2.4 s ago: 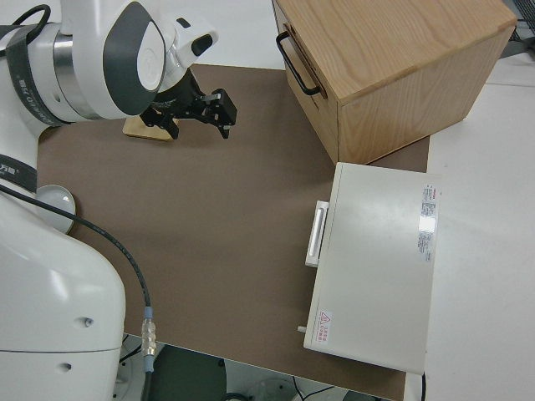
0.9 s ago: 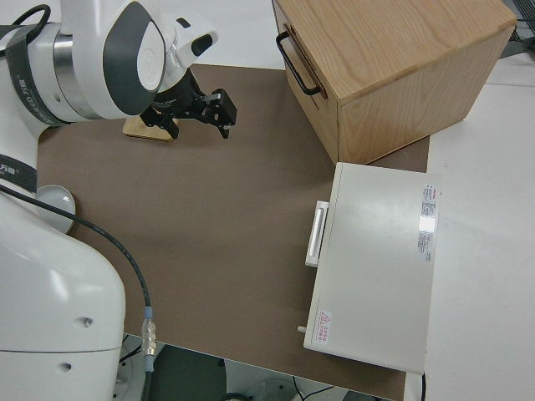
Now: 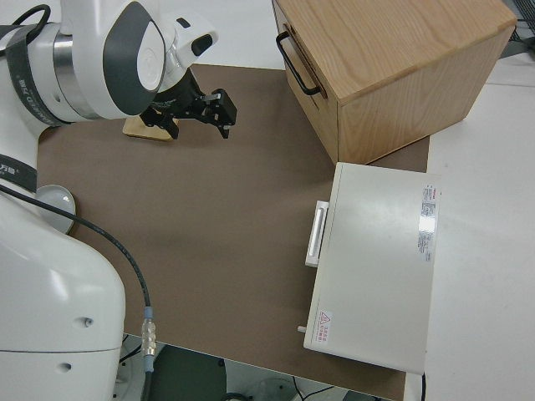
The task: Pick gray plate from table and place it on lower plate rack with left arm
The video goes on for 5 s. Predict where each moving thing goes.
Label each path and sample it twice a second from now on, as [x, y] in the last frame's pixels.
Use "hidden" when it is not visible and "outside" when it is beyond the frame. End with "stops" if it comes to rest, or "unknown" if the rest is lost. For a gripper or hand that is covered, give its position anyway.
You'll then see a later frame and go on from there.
gray plate: [52, 210] [52, 210] [52, 210] [52, 210] [51, 210] [50, 208] [46, 203] [39, 198] [33, 192] [25, 187] hidden

